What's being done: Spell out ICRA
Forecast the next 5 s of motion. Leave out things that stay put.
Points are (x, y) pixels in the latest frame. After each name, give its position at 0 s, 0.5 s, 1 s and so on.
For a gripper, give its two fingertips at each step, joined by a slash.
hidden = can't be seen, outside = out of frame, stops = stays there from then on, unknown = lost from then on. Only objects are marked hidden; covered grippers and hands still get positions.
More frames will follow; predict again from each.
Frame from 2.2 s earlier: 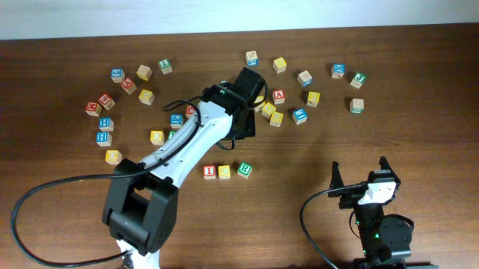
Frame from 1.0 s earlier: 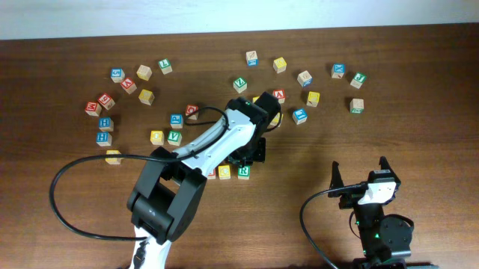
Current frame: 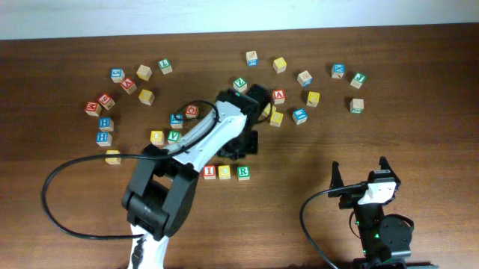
robot's left gripper: (236, 160)/(236, 160) (142, 105)/(173, 98) (150, 125)/(184, 115) (152, 125)/(178, 115) (95, 139)/(125, 116) (142, 100)/(172, 83) (197, 119)/(231, 115) (198, 123)/(232, 120) (198, 124)/(232, 121) (194, 129)/(228, 127) (158, 134)/(191, 123)

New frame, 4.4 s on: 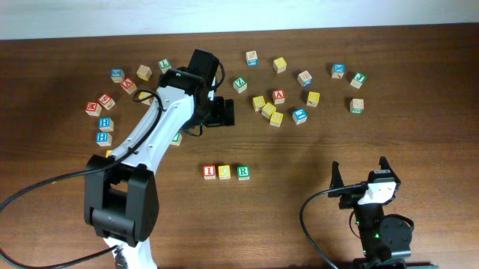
red letter A block: (278, 96) (278, 96) (278, 96) (278, 96) (278, 96) (278, 97) (278, 97) (278, 98) (276, 123) (275, 146) hidden
robot's left gripper: (196, 124)/(230, 121) (165, 134)/(198, 125) (114, 140)/(144, 121) (101, 147)/(129, 125) stops
robot's right gripper: (335, 163)/(374, 160) (335, 163)/(374, 160) (331, 163)/(369, 157) (329, 98)/(376, 69) (265, 57)/(292, 47) (270, 88)/(289, 86) (271, 96)/(283, 94) (274, 96)/(279, 95) (289, 116)/(294, 116) (286, 163)/(291, 161) (265, 170)/(270, 170)

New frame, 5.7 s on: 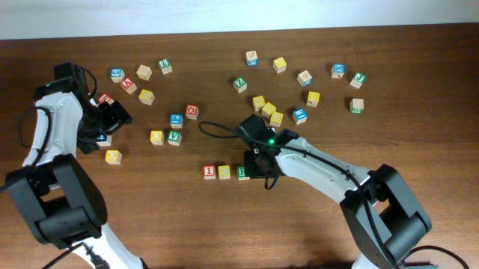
red letter A block: hidden hidden (261, 170) (261, 170) (261, 170) (260, 171) (254, 171) stops
robot's left gripper: (100, 147)/(129, 125) (100, 147)/(129, 125) (100, 147)/(129, 125) (118, 139)/(145, 117) (179, 171)/(179, 171) (198, 172)/(198, 172) (207, 174)/(207, 174) (209, 172)/(209, 172) (209, 171)/(209, 171) (159, 144)/(171, 140) (92, 164)/(126, 139)
robot's right gripper: (255, 170)/(263, 170) (252, 162)/(267, 161) (315, 138)/(350, 142) (309, 133)/(345, 138) (291, 158)/(291, 158) (270, 166)/(272, 166) (265, 169)/(266, 169) (259, 172)/(260, 172) (259, 171)/(263, 172) (277, 141)/(290, 142) (273, 145)/(311, 145)

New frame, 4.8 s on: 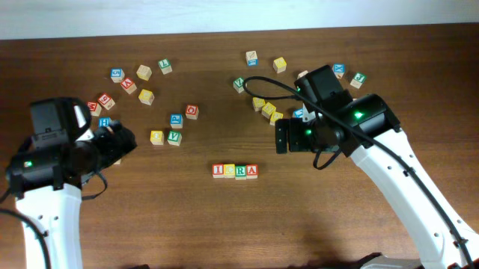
robot's right gripper: (278, 141)/(318, 141) (250, 177)/(252, 177) (239, 189)/(239, 189) (239, 186)/(239, 186) (237, 185)/(238, 185) (238, 184)/(238, 184) (240, 186)/(240, 186) (239, 183)/(240, 183) (239, 183)/(239, 183) (248, 191)/(248, 191) (253, 181)/(253, 181)

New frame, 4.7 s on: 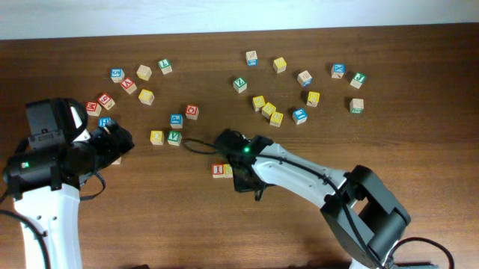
robot's left gripper: (92, 164)/(126, 139) (92, 164)/(126, 139) (157, 152)/(158, 151) (151, 163)/(151, 163) (138, 168)/(138, 168) stops
robot's right gripper: (254, 184)/(255, 184) (253, 181)/(253, 181) (276, 158)/(276, 158) (225, 139)/(225, 139) (221, 156)/(221, 156) (224, 158)/(224, 158) (225, 160)/(225, 160) (225, 159)/(225, 159) (220, 160)/(220, 160) (218, 157)/(218, 157) (215, 159)/(215, 159)

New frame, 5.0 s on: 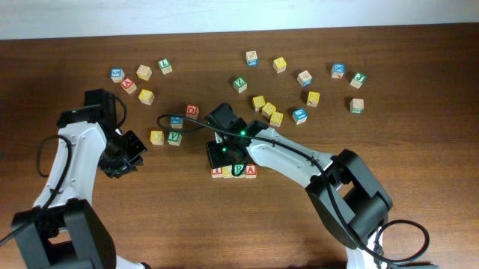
robot's left gripper: (137, 169)/(139, 167) (137, 168)/(138, 167) (137, 168)/(138, 167) (169, 158)/(169, 158) (201, 169)/(201, 169) (207, 173)/(207, 173) (207, 171)/(207, 171) (207, 171)/(207, 171) (203, 173)/(208, 172) (187, 169)/(187, 169) (180, 169)/(180, 169)
robot's right gripper: (215, 159)/(215, 159) (216, 161)/(216, 161) (217, 162)/(217, 162) (287, 153)/(288, 153) (269, 166)/(269, 166) (258, 170)/(258, 170) (257, 171)/(257, 171) (257, 169)/(257, 169) (262, 166)/(263, 166) (259, 187)/(259, 187) (253, 186)/(253, 186)

